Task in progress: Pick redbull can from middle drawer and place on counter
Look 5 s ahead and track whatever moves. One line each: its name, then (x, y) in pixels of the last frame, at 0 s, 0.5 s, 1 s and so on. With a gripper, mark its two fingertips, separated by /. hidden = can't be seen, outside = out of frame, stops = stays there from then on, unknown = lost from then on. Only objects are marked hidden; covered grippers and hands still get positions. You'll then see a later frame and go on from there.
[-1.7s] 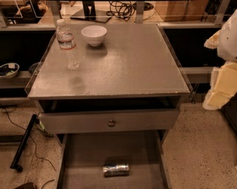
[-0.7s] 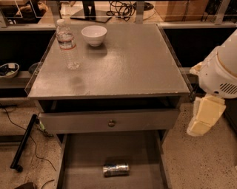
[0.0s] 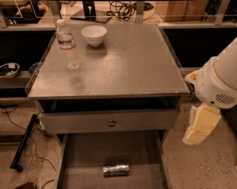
robot gripper with yellow fingers: (188, 142)/(186, 78) (173, 154)/(171, 92) (165, 163)/(163, 101) (161, 169)/(158, 109) (157, 171)/(157, 113) (154, 168)/(158, 112) (153, 168)/(155, 113) (153, 172)/(149, 118) (153, 175)/(144, 121) (151, 176)/(141, 123) (150, 176)/(137, 126)

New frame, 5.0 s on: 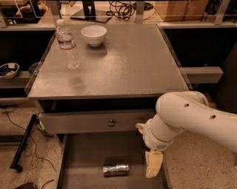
robot gripper with yellow fingers: (150, 176)/(137, 126) (146, 178)/(135, 128) (141, 179)/(132, 131) (136, 181)/(128, 134) (132, 182)/(126, 135) (128, 181)/(124, 137) (123, 179)/(122, 138) (121, 179)/(121, 139) (118, 181)/(119, 142) (116, 183)/(117, 145) (116, 184)/(117, 147)

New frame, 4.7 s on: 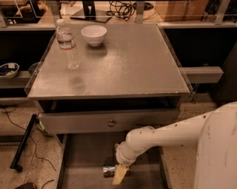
silver and blue Red Bull can: (116, 170) (116, 170) (116, 170) (116, 170) (116, 170) (116, 172) (116, 172) (116, 172) (117, 171) (119, 169) (123, 167)
robot gripper with yellow fingers: (116, 183)/(116, 146) (117, 184)/(118, 147) (117, 185)/(120, 149) (117, 186)/(119, 151) (115, 187)/(117, 152) (115, 180)/(115, 161) (114, 177)/(114, 164) (114, 177)/(113, 165) (115, 175)/(114, 163) (117, 173)/(116, 161) (120, 172)/(119, 159)

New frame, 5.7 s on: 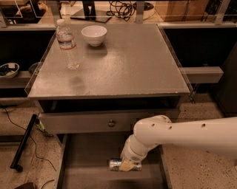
silver and blue Red Bull can: (126, 165) (129, 161) (138, 156) (141, 151) (143, 147) (145, 139) (147, 131) (151, 121) (156, 117) (161, 109) (167, 101)
robot gripper with yellow fingers: (123, 169)/(122, 157) (127, 166)/(126, 152) (135, 161)/(134, 147) (138, 156)/(137, 142) (139, 152)/(139, 137) (141, 145)/(140, 129) (143, 137)/(141, 121) (146, 127)/(145, 111) (150, 124)/(149, 107) (156, 116)/(155, 99) (162, 107)/(161, 90)

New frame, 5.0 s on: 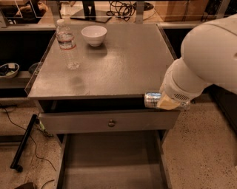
silver and blue Red Bull can: (167, 101) (169, 92) (166, 85) (160, 78) (154, 72) (149, 70) (143, 68) (140, 71) (140, 72) stops
robot gripper with yellow fingers: (162, 107)/(161, 90) (163, 97)/(163, 81) (160, 90)/(160, 74) (155, 83)/(155, 69) (150, 77)/(149, 63) (145, 74)/(144, 61) (140, 71)/(139, 59) (136, 73)/(136, 62) (136, 75)/(136, 63) (136, 75)/(136, 63) (136, 79)/(136, 60)

